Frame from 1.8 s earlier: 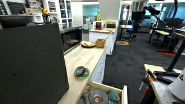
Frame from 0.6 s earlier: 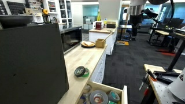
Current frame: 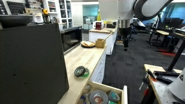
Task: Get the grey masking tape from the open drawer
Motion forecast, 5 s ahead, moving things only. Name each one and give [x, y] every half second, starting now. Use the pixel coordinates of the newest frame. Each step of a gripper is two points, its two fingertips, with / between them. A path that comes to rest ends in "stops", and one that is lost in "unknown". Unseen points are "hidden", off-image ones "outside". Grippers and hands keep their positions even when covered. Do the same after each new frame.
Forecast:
gripper: [124, 44]/[125, 50] [116, 49]/[118, 56] [115, 50]/[116, 57] [114, 51]/[116, 58] [110, 60]/[112, 68] [104, 68]/[108, 77] [101, 72]/[106, 81] [100, 75]/[104, 85] [99, 76]/[103, 85] [99, 76]/[103, 85] [100, 82]/[104, 92]

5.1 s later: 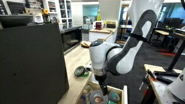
gripper: [100, 84]/[104, 94] [99, 90]/[104, 101] [98, 94]/outside [97, 96]/outside [98, 97]/outside [98, 99]/outside [99, 100]/outside [100, 102]/outside outside outside outside

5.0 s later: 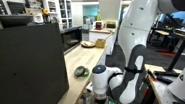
large grey tape roll: [99, 102] [99, 100] [100, 97] [100, 95] [99, 93] [100, 83] [100, 73] [100, 65] [100, 59] [99, 56] [94, 55]
gripper: outside outside [101, 102]/outside [102, 100]/outside [101, 96]/[102, 101] [98, 89]/[100, 94] [100, 78]/[102, 83] [100, 67]/[101, 71] [100, 61]/[100, 64] [100, 56]/[100, 58] [94, 57]/[94, 59]

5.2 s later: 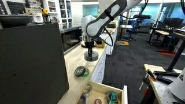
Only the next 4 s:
large grey tape roll: [91, 56] [88, 57] [87, 58] [86, 60] [86, 61] [86, 63] stops
gripper: [92, 58]/[91, 60] [88, 59]/[88, 61] [87, 60]/[88, 62] [87, 61]/[88, 63] [86, 61]/[87, 63] [84, 57]/[85, 61] [84, 54]/[85, 58] [84, 54]/[84, 57] [87, 54]/[87, 57]

